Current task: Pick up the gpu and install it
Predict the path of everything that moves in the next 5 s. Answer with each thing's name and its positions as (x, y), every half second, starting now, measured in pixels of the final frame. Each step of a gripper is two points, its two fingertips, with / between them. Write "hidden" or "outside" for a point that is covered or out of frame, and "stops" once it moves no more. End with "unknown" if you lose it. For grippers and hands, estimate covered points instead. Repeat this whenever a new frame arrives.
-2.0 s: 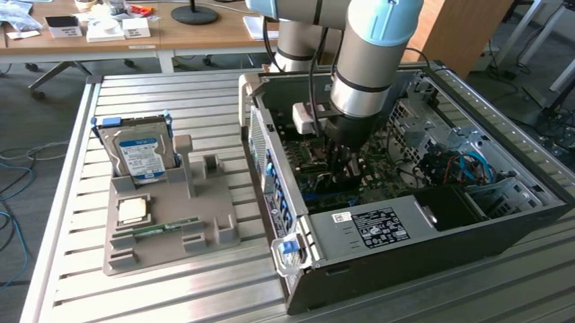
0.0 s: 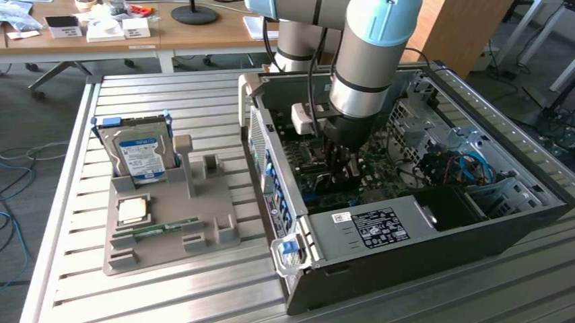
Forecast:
gripper: (329, 177)/(332, 184) (329, 177)/(332, 185) (328, 174)/(333, 187) (328, 174)/(334, 187) (329, 171)/(334, 184) (331, 164)/(337, 177) (332, 160)/(338, 173) (334, 156)/(340, 169) stops

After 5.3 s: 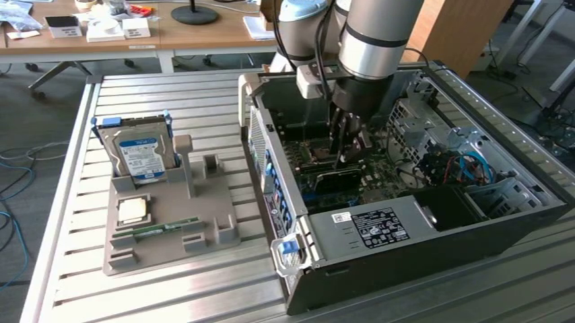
gripper: (335, 152)/(341, 165) (335, 152)/(341, 165) (335, 152)/(341, 165) (335, 152)/(341, 165) (335, 151)/(341, 165) (336, 148)/(342, 161) (338, 143)/(344, 156) (339, 138)/(346, 151) (341, 133)/(347, 146) stops

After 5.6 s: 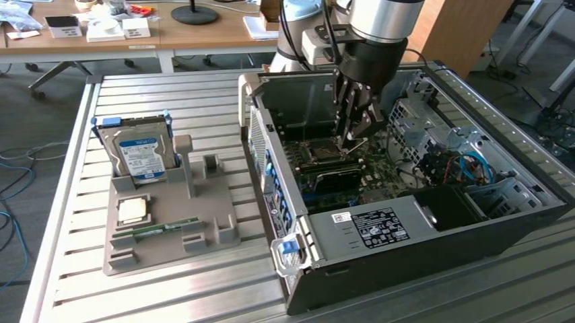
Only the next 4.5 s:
gripper: (341, 133)/(347, 146) (343, 137)/(345, 142) (344, 139)/(344, 140) (344, 139)/(344, 140) (343, 142)/(343, 142) (342, 146)/(342, 146) (340, 149)/(341, 150) stops

